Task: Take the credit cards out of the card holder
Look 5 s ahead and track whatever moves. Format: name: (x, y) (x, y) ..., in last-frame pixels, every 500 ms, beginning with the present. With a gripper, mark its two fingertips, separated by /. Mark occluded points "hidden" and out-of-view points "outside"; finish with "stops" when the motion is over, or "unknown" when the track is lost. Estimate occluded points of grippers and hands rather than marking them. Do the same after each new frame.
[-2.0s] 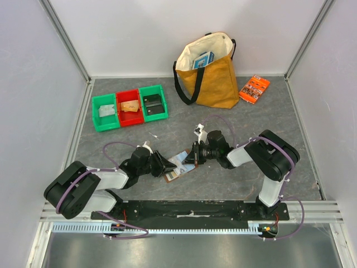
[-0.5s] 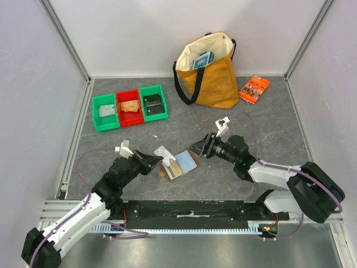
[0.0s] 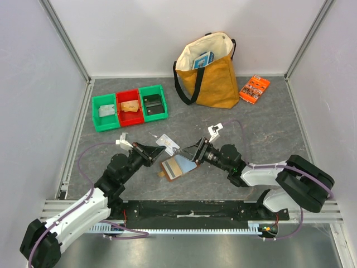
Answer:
silver-white credit card: (168, 144) (173, 143) (177, 142) (182, 146) (182, 153) (173, 148) (146, 134) (108, 115) (105, 109) stops
robot's left gripper: (165, 146)/(165, 146) (166, 144)/(166, 144) (169, 151)/(173, 148) (166, 144)/(175, 148) (173, 151)/(179, 155) (176, 154)/(176, 154) (146, 135)/(146, 135) (102, 118)/(102, 118) (102, 107)/(102, 107) (105, 104)/(109, 102) (98, 104)/(108, 98)
robot's right gripper: (177, 151)/(180, 152) (173, 147)/(173, 147) (180, 143)/(180, 143) (188, 152)/(188, 152) (188, 158)/(188, 158) (187, 157)/(188, 156) (189, 159)/(197, 151) (191, 164)/(200, 154) stops

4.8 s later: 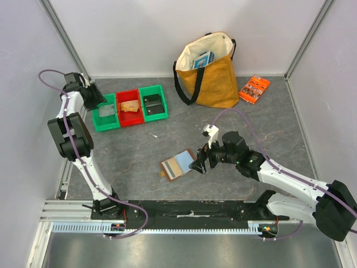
robot's left gripper: (98, 107)/(107, 102) (119, 98)/(131, 94) (149, 143)/(159, 142) (156, 160)/(166, 158) (160, 163)/(169, 161) (161, 167)/(168, 166) (162, 173)/(162, 173) (162, 174)/(162, 174) (159, 174)/(165, 172) (163, 169)/(166, 168) (160, 160)/(165, 159)
robot's right gripper: (190, 166)/(199, 154) (190, 163)/(201, 153) (186, 162)/(198, 152) (180, 168)/(192, 157) (178, 168)/(189, 158) (171, 172)/(180, 162) (170, 176)/(177, 168) (174, 174)/(180, 167) (177, 166)/(181, 161) (181, 169)/(184, 165) (177, 171)/(182, 166)

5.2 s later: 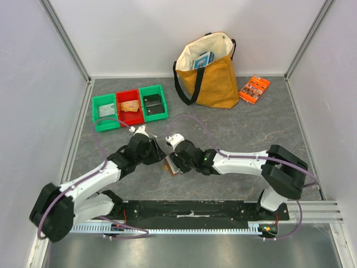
brown leather card holder: (181, 160) (181, 160) (181, 160) (182, 158) (185, 155) (186, 153) (186, 153) (184, 152) (180, 155) (176, 156) (176, 157)
gold credit card: hidden (178, 162) hidden hidden hidden hidden hidden (185, 150) (183, 152) (181, 154) (181, 155)
robot's left gripper: (159, 157)/(165, 155) (169, 166)/(171, 165) (166, 170)/(166, 170) (167, 170)/(167, 170) (164, 169)/(164, 169) (160, 166)/(170, 162) (167, 162)/(167, 162) (165, 161)/(165, 161) (162, 166)/(162, 166) (149, 157)/(159, 153) (169, 147)/(176, 144)
robot's right gripper: (177, 166)/(183, 161) (176, 163)/(181, 158) (174, 169)/(180, 162) (172, 171)/(180, 161) (178, 165)/(181, 162) (180, 160)/(180, 160) (181, 159)/(181, 159) (190, 145)/(193, 143) (189, 146)/(194, 143) (185, 150)/(188, 148) (183, 144)/(183, 144)

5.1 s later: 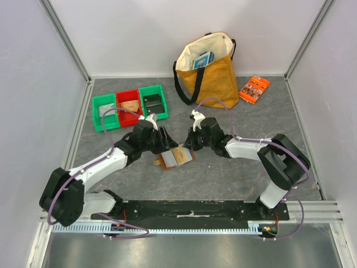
gold credit card: (181, 155) (180, 155) (180, 155) (179, 155) (179, 156) (180, 158) (180, 160) (178, 161) stops
robot's left gripper: (170, 148)/(177, 145) (174, 152)/(177, 150) (173, 156)/(177, 154) (174, 156)/(176, 155) (175, 156)/(175, 156) (176, 159)/(176, 159) (176, 161)/(176, 161) (173, 161)/(173, 161) (171, 162)/(171, 162) stops
robot's right gripper: (184, 145)/(184, 145) (187, 151)/(187, 151) (185, 152)/(185, 152) (186, 151)/(186, 151) (186, 151)/(186, 151) (187, 154)/(187, 154) (182, 155)/(183, 155) (184, 154)/(184, 154) (183, 154)/(183, 154) (181, 157)/(181, 157) (183, 159)/(183, 159)

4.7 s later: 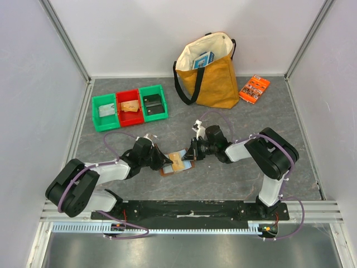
gold credit card: (176, 162) (176, 162) (176, 162) (175, 163) (175, 163) (175, 164) (175, 164) (175, 164) (174, 164) (171, 163) (164, 159)

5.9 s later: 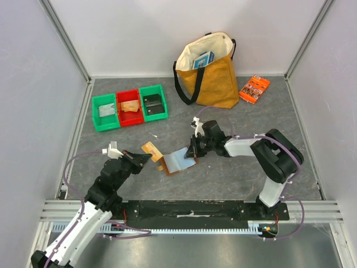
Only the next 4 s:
gold credit card: (152, 151) (139, 130) (131, 117) hidden hidden (131, 112) stops
robot's left gripper: (150, 154)/(150, 154) (140, 131)/(140, 131) (130, 107)/(130, 107) (129, 99)/(129, 99) (130, 105)/(130, 97) (130, 109)/(132, 94) (119, 121)/(131, 112) (82, 146)/(98, 138) (90, 152)/(106, 143)
robot's right gripper: (185, 157)/(185, 157) (192, 134)/(204, 130) (206, 133)/(222, 129) (212, 132)/(228, 128) (213, 132)/(230, 128) (219, 129)/(236, 127) (241, 128)/(261, 128) (268, 130)/(289, 135) (275, 132)/(295, 139)

